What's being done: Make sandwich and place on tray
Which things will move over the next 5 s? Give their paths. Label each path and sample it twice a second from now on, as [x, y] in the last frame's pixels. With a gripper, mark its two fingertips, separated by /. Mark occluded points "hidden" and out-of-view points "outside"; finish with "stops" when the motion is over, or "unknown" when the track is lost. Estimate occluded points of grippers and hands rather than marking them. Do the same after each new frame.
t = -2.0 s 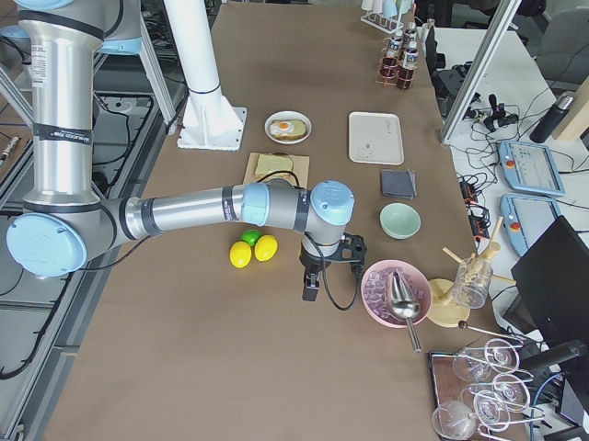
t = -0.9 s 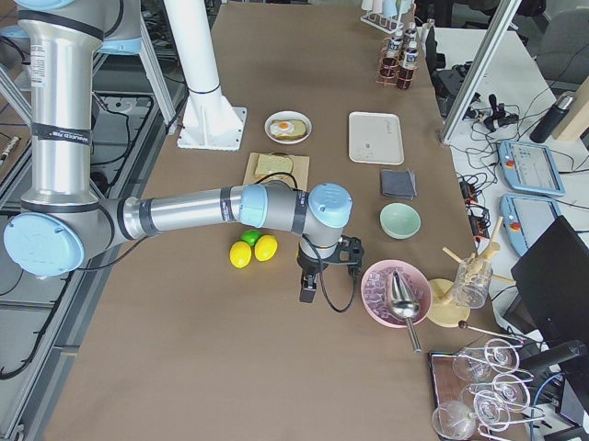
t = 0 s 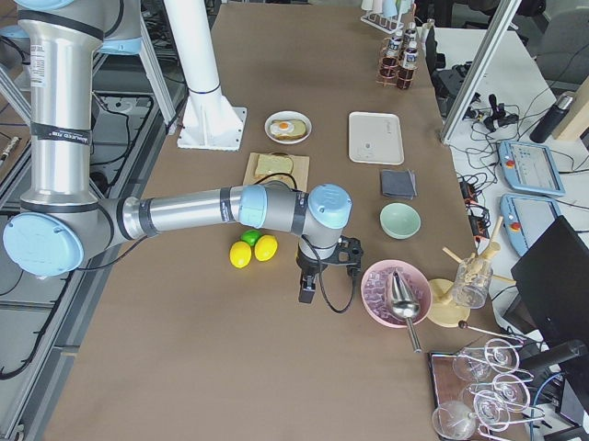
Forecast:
robot's left gripper: outside outside outside outside outside outside outside outside outside outside/[348, 3] [357, 4]/[351, 8]
robot's right gripper: [305, 267]/[303, 298] [306, 267]/[304, 298] [308, 265]/[306, 296] [310, 264]/[308, 295] [310, 264]/[308, 295] [310, 263]/[309, 294] [313, 260]/[312, 290] [333, 235]/[337, 265] [354, 210]/[364, 239] [350, 202]/[359, 232] [348, 195]/[354, 226]

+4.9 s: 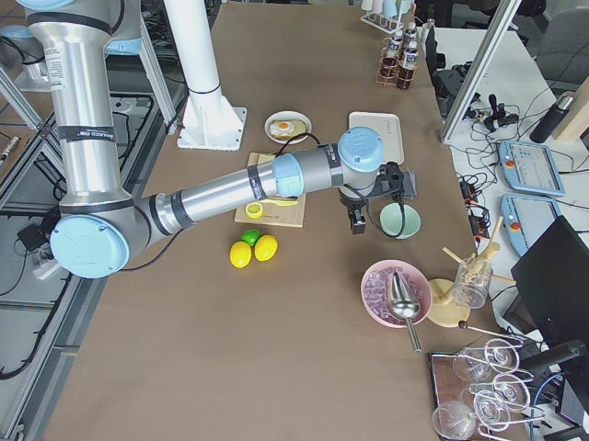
robot's left gripper: [357, 1]/[350, 6] [353, 19]/[349, 23] [345, 42]/[343, 46] [341, 51]/[340, 56] [338, 59]/[336, 64] stops
robot's right gripper: [348, 197]/[355, 228] [345, 188]/[351, 217] [341, 180]/[345, 207] [331, 163]/[331, 189] [316, 154]/[316, 178] [299, 150]/[299, 173] [285, 153]/[285, 175] [276, 159]/[276, 180] [272, 165]/[272, 182] [272, 171]/[272, 179] [272, 162]/[272, 164]

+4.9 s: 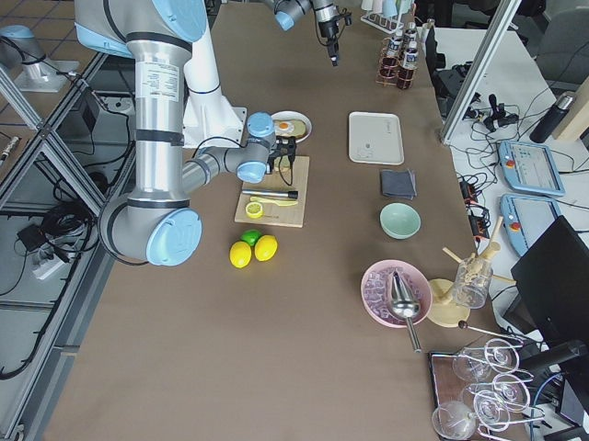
robot's left gripper: [337, 61]/[335, 67] [337, 62]/[335, 67] [337, 62]/[335, 67] [337, 62]/[335, 68] [338, 63]/[336, 69] [338, 63]/[336, 69] [338, 64]/[336, 69] [335, 67]/[333, 72] [323, 78]/[322, 82] [307, 91]/[306, 95] [291, 104]/[290, 108]
robot's right gripper: [272, 167]/[272, 169] [275, 146]/[275, 147] [283, 130]/[282, 132] [281, 126]/[281, 127] [284, 126]/[284, 127] [282, 127]/[282, 128] [284, 123]/[284, 132] [294, 113]/[292, 134] [310, 116]/[306, 138] [322, 131]/[318, 153] [324, 140]/[320, 162]

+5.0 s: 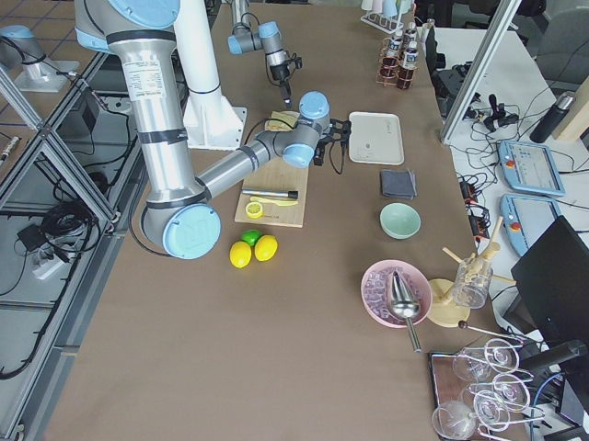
plain bread slice: [283, 121] [282, 121] [282, 121] [281, 121] [281, 120] [280, 120] [287, 117] [296, 113] [312, 111] [337, 110] [357, 116]
white plate with egg toast: [288, 127] [288, 127] [288, 127] [288, 127] [287, 126] [285, 125] [293, 121] [301, 117] [316, 115] [341, 114] [359, 120]
robot's left gripper: [290, 104]/[289, 108] [286, 111]/[285, 114] [286, 112]/[285, 115] [286, 114]/[285, 117] [286, 116]/[286, 117] [287, 115]/[287, 115] [291, 110]/[291, 110] [296, 107]/[296, 107] [307, 105]/[307, 105] [326, 104]/[326, 104] [348, 110]/[349, 110]

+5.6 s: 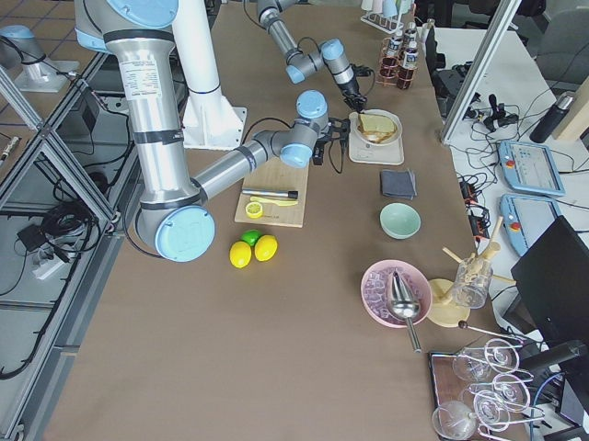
robot's left gripper: [361, 117]/[362, 118] [362, 120]/[362, 120] [357, 119]/[363, 121] [362, 98]/[371, 102] [361, 78]/[367, 82] [359, 63]/[364, 68] [357, 40]/[359, 46] [357, 17]/[355, 24] outside outside outside
robot's right gripper: [324, 139]/[320, 161] [325, 139]/[321, 162] [326, 139]/[322, 162] [330, 137]/[326, 160] [342, 140]/[341, 164] [350, 158]/[349, 182] [347, 191]/[349, 214] [339, 235]/[347, 260] [336, 268]/[344, 296] [326, 282]/[334, 313] [321, 280]/[327, 314]

